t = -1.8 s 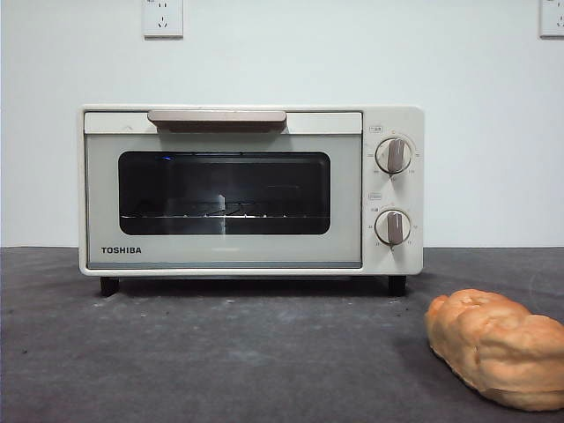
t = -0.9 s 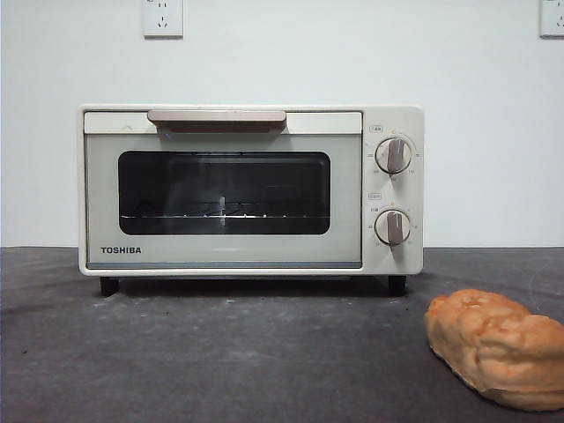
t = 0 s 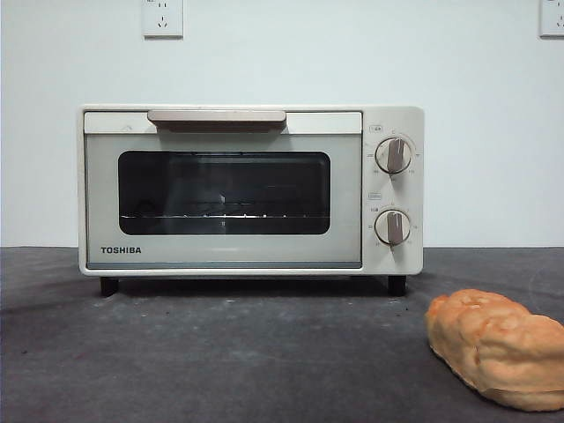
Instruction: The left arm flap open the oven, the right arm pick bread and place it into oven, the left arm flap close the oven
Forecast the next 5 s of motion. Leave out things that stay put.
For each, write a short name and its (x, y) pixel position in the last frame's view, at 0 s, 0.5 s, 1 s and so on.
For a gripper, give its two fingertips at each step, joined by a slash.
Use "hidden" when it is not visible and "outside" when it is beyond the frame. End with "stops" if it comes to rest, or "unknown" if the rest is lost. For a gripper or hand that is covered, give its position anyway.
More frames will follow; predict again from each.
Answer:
golden bread loaf: (501, 349) (501, 349) (501, 349) (501, 349) (501, 349) (501, 349) (500, 343) (497, 192) (503, 144) (506, 116) (506, 116)
left gripper: outside outside outside outside outside outside outside (67, 17)/(71, 11) (145, 75)/(150, 70) (197, 109)/(203, 106) (206, 135)/(213, 132)
right gripper: outside outside outside (539, 78)/(562, 101) (468, 213)/(542, 236) (432, 318)/(525, 308) (452, 329)/(513, 317) (450, 180)/(505, 169) (458, 135)/(517, 122) (463, 109)/(524, 95) (463, 109)/(524, 95)

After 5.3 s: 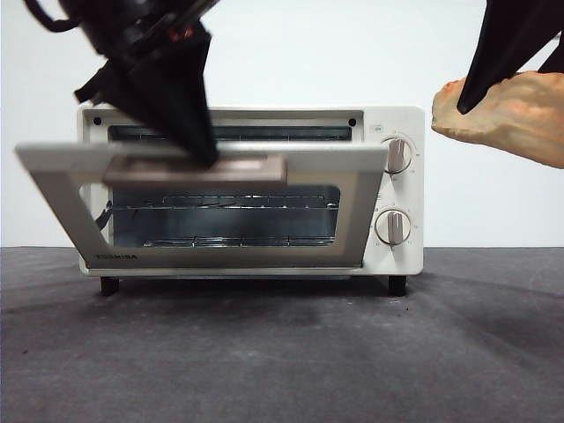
golden bread loaf: (506, 116) (464, 120) (393, 127) (297, 168) (268, 187) (269, 203) stops
oven door with glass window: (210, 204) (207, 243) (208, 279) (208, 293) stops
left gripper: (205, 164)/(213, 160) (134, 161)/(143, 157) (49, 114)/(58, 108) outside outside outside outside outside (10, 63)/(18, 55) (21, 72)/(31, 63) outside
right gripper: (463, 109)/(524, 95) (422, 112)/(484, 102) (354, 117)/(417, 114) (267, 157)/(320, 159) (250, 168)/(292, 178) (241, 192)/(297, 200) (240, 170)/(306, 184) (282, 67)/(351, 90) (348, 9)/(410, 43) (375, 0)/(429, 38) (377, 0)/(431, 40)

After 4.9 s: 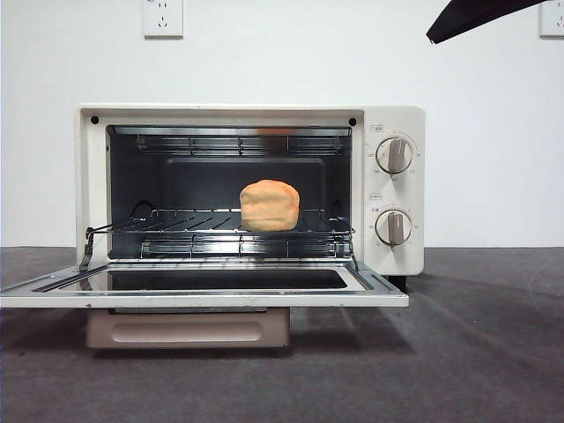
golden bread loaf: (270, 205) (270, 205) (271, 203) (275, 195) stops
oven door with glass window: (208, 293) (208, 293) (209, 284) (214, 243) (224, 189) stops
left gripper: outside (14, 298)/(22, 290) (26, 308)/(34, 300) (47, 261)/(52, 253) (69, 171)/(70, 164) (56, 154)/(60, 147) (34, 20)/(40, 13) (19, 9)/(24, 5) (9, 2)/(15, 0) (9, 2)/(14, 0) outside
right gripper: (377, 0)/(431, 40) (377, 0)/(431, 40) (377, 0)/(431, 40) (377, 0)/(431, 40) (377, 0)/(431, 40) (373, 0)/(425, 34) (366, 0)/(408, 31) (366, 0)/(397, 24) (365, 0)/(391, 19) stops

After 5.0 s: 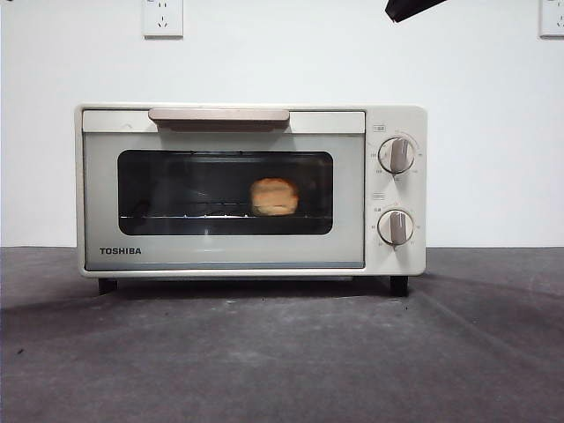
right gripper: (363, 0)/(391, 18) (363, 0)/(391, 18) (363, 0)/(391, 18) (363, 0)/(391, 18) (363, 0)/(391, 18) (363, 0)/(391, 18) (363, 0)/(391, 18) (363, 0)/(391, 18) (412, 0)/(441, 7) outside outside

